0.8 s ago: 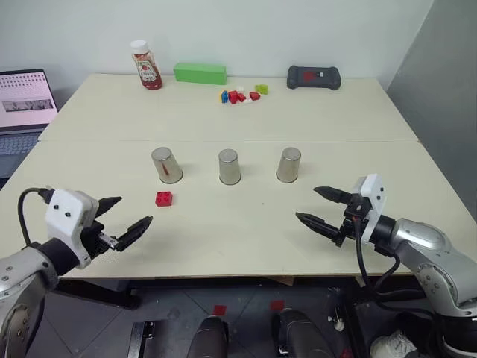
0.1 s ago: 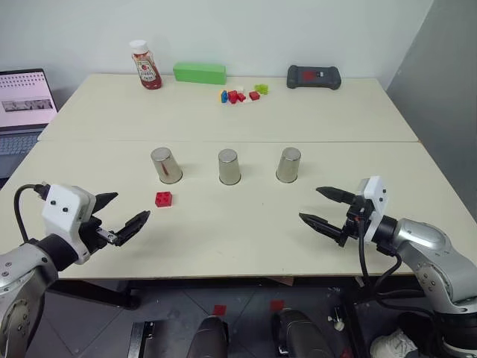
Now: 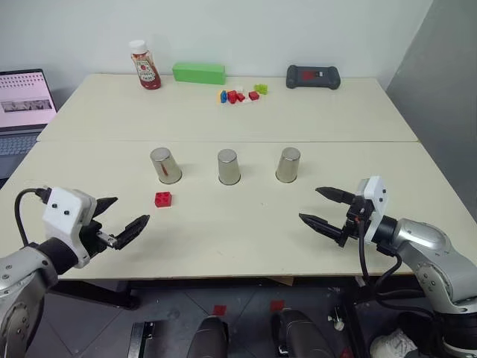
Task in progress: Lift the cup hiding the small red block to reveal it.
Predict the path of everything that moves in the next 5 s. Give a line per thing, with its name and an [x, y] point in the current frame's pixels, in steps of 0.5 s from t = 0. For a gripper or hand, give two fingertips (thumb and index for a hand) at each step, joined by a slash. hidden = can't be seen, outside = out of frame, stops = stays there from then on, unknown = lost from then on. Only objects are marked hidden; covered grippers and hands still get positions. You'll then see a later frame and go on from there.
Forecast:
steel cup: [166, 166] [166, 166] [166, 166] [168, 163] [174, 158] [179, 152] [207, 162] [225, 168] stops
steel cup: [229, 167] [229, 167] [229, 167] [229, 167] hidden hidden hidden [154, 165] stops
left gripper: [118, 198]/[150, 215] [113, 200]/[145, 218] [108, 201]/[139, 220] [105, 199]/[137, 219] [106, 196]/[137, 216] [106, 193]/[138, 212] [109, 191]/[140, 211] [124, 186]/[154, 206] [159, 175]/[184, 195] [186, 166]/[209, 183] [203, 160]/[225, 172]
right gripper: [315, 189]/[299, 214] [313, 194]/[299, 222] [311, 200]/[298, 230] [309, 203]/[297, 233] [307, 204]/[296, 235] [305, 206]/[294, 237] [303, 204]/[292, 236] [295, 197]/[281, 227] [282, 188]/[268, 217] [278, 187]/[263, 215] [277, 190]/[262, 218]
hand on the left: outside outside outside [365, 127]/[356, 121] [293, 138]/[277, 128] [221, 150]/[198, 134] [217, 166]/[193, 158] [271, 145]/[252, 138] outside outside outside
hand on the right: outside outside outside outside outside [198, 162]/[191, 174] [163, 158]/[155, 168] [303, 120]/[298, 137] outside outside outside

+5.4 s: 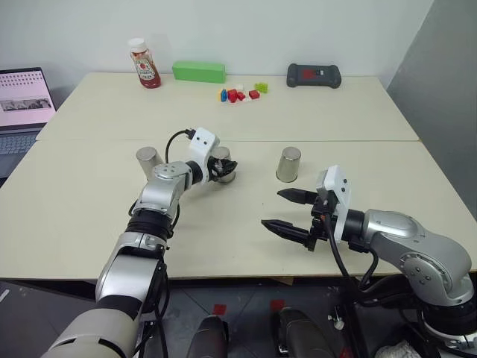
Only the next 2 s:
steel cup: [223, 166] [207, 164] [189, 165] [187, 167] [184, 168]
left gripper: [217, 155]/[238, 163] [199, 154]/[222, 161] [179, 155]/[203, 161] [172, 132]/[200, 143] [165, 109]/[196, 126]
right gripper: [277, 192]/[261, 221] [275, 190]/[260, 219] [274, 189]/[258, 218] [277, 182]/[261, 211] [280, 175]/[264, 205]

